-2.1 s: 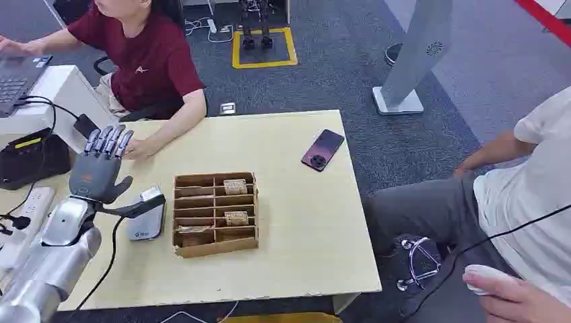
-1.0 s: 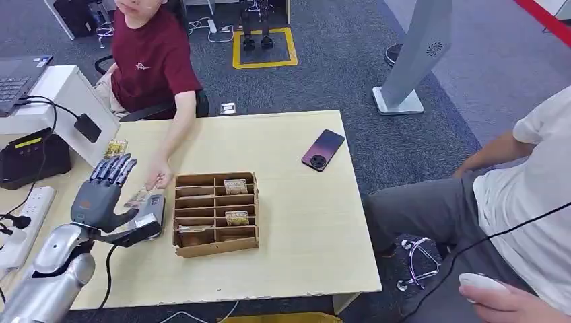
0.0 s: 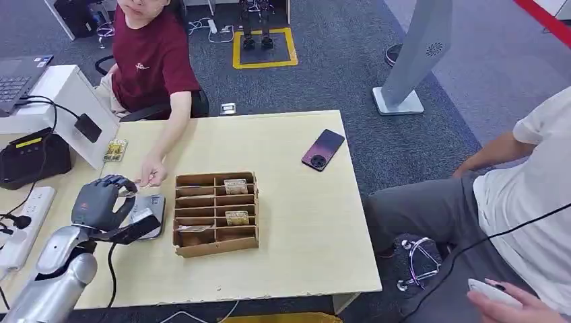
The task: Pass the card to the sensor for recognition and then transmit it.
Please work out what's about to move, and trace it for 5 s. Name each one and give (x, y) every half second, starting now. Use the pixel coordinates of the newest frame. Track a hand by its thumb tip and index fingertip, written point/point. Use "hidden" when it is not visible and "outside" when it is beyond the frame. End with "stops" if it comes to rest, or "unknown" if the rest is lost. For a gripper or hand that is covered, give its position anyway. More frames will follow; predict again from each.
yellow patterned card: (130, 190) (130, 191) (136, 189) (144, 186) (152, 183) (153, 181) (144, 189) (125, 210) (120, 221) (127, 222) (121, 203)
left robot hand: (133, 197)/(135, 189) (129, 192)/(131, 186) (134, 189)/(134, 183) (142, 186)/(138, 180) (149, 183)/(142, 176) (151, 182)/(143, 175) (141, 190)/(134, 182) (122, 211)/(115, 203) (117, 221)/(109, 214) (123, 223)/(112, 214) (118, 202)/(110, 196)
left hand of person in red shirt: (143, 179)/(139, 186) (126, 128)/(127, 122) (120, 92)/(117, 84) (117, 59)/(108, 52) (115, 26)/(98, 21) (113, 12)/(93, 11) (114, 8)/(93, 11) (116, 7)/(95, 13) (117, 7)/(95, 13) (116, 8)/(95, 13) (119, 6)/(100, 11)
right-side human hand holding controller: (486, 280)/(467, 294) (501, 279)/(473, 291) (499, 283)/(470, 295) (493, 289)/(466, 300) (487, 294)/(461, 306) outside outside outside outside outside (494, 317)/(475, 322)

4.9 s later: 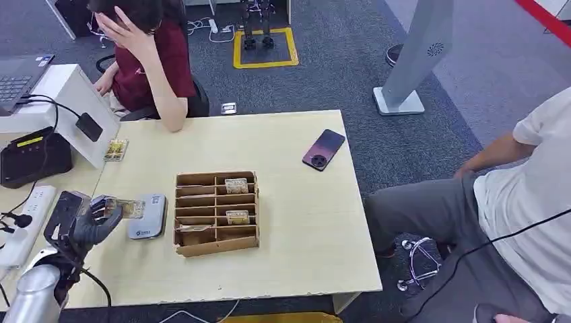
yellow patterned card: (122, 208) (118, 183) (120, 179) (132, 186) (149, 198) (150, 200) (147, 200) (141, 198) (138, 198) (139, 200) (143, 210)
left robot hand: (120, 207)/(112, 201) (114, 184)/(104, 176) (116, 180)/(106, 172) (130, 188)/(120, 181) (148, 201)/(138, 194) (150, 202)/(138, 195) (146, 201)/(136, 194) (139, 199)/(129, 192) (137, 199)/(128, 193) (137, 202)/(128, 193) (142, 208)/(133, 198)
left hand of person in red shirt: (116, 7)/(95, 13) (132, 3)/(116, 4) (136, 3)/(120, 2) (137, 3)/(120, 4) (137, 3)/(120, 4) (137, 3)/(120, 4) (135, 29)/(129, 20) (135, 156)/(150, 158) (141, 188)/(157, 202) (142, 191)/(159, 207) (145, 193)/(163, 211)
right-side human hand holding controller: (496, 318)/(477, 322) (487, 315)/(466, 322) (472, 307)/(449, 316) (462, 305)/(442, 315) (464, 309)/(443, 319) (475, 315)/(455, 322) (478, 320)/(458, 322) (480, 320)/(459, 322) (469, 318)/(451, 322) (447, 315)/(432, 322) (433, 304)/(422, 319)

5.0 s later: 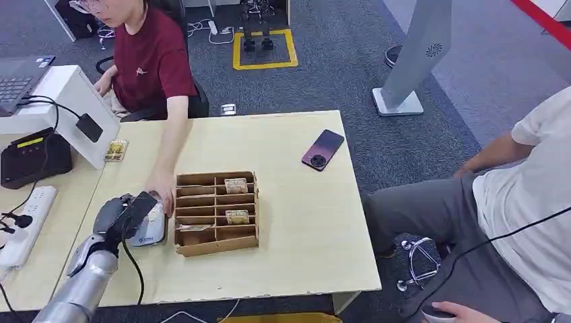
yellow patterned card: (143, 210) (146, 207) hidden hidden hidden (108, 88) (110, 110) (112, 135) (116, 147) hidden (107, 168)
left robot hand: (142, 208)/(133, 198) (148, 206)/(143, 198) (168, 205)/(158, 198) (144, 159)/(134, 151) (120, 113)/(109, 104) (107, 92)/(101, 83) (111, 113)/(101, 94) (122, 138)/(98, 93) (118, 148)/(91, 95) (123, 156)/(112, 100) (162, 218)/(162, 159)
left hand of person in red shirt: (145, 193)/(163, 211) (148, 194)/(167, 207) (154, 185)/(170, 196) (143, 146)/(151, 155) (131, 106)/(132, 113) (116, 90)/(113, 95) (116, 110)/(114, 115) (118, 126)/(117, 132) (120, 138)/(119, 145) (187, 173)/(195, 181) (184, 176)/(192, 184)
right hand of person in red shirt: (103, 91)/(95, 91) (108, 93)/(99, 93) (110, 94)/(101, 94) (108, 86)/(99, 89) (106, 79)/(98, 83) outside (103, 88)/(94, 88) (103, 88)/(94, 88) stops
right-side human hand holding controller: (433, 304)/(422, 319) (439, 277)/(421, 289) (459, 213)/(426, 225) (450, 214)/(418, 222) (442, 215)/(409, 219) (436, 214)/(402, 218) (435, 212)/(400, 219) (440, 218)/(404, 226) (535, 212)/(497, 215) (555, 190)/(561, 212) (559, 205)/(564, 220)

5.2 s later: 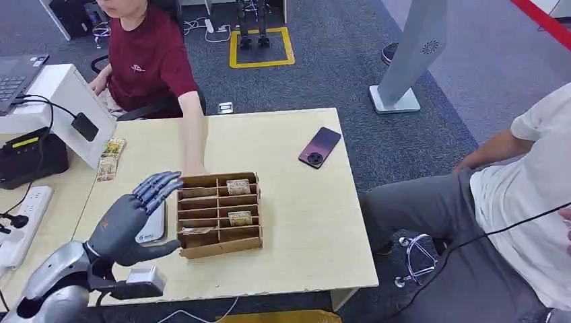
yellow patterned card: (196, 230) (200, 229) (200, 229) (200, 229) (200, 229) (200, 229) (200, 229) (200, 231) (198, 233) (192, 231) (155, 153)
left robot hand: (178, 243)/(182, 183) (171, 281)/(182, 227) (183, 274)/(192, 224) (185, 257)/(189, 206) (189, 255)/(192, 204) (193, 255)/(196, 203) (197, 256)/(200, 204) (194, 245)/(198, 222) (193, 239)/(197, 231) (190, 231)/(193, 224) (145, 148)/(143, 136)
left hand of person in red shirt: (183, 178)/(190, 185) (148, 192)/(151, 203) (140, 198)/(140, 210) (137, 198)/(137, 208) (134, 179)/(134, 188) (115, 107)/(113, 105) (84, 34)/(79, 29) (77, 29)/(71, 28) (82, 30)/(76, 30) (91, 27)/(85, 26) (94, 31)/(88, 29)
right-side human hand holding controller: (560, 211)/(566, 223) (562, 220)/(530, 226) (549, 235)/(506, 236) (541, 236)/(498, 240) (538, 234)/(496, 239) (539, 232)/(497, 236) (540, 233)/(500, 238) (541, 235)/(501, 240) outside outside outside

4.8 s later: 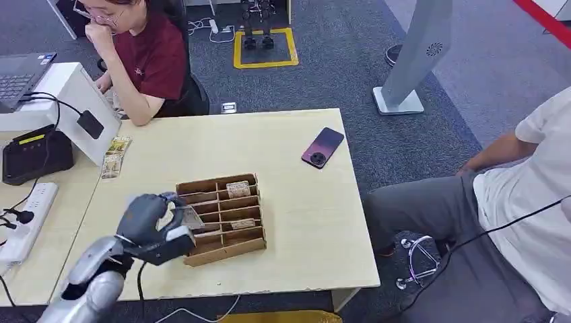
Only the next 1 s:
yellow patterned card: (186, 217) (109, 58) (101, 60)
left robot hand: (180, 211)/(180, 201) (92, 54)/(87, 38) (88, 55)/(82, 43)
left hand of person in red shirt: (93, 26)/(87, 25) (96, 37)/(89, 34) (112, 55)/(110, 46)
right-side human hand holding controller: outside (553, 223)/(512, 231) (459, 234)/(426, 253)

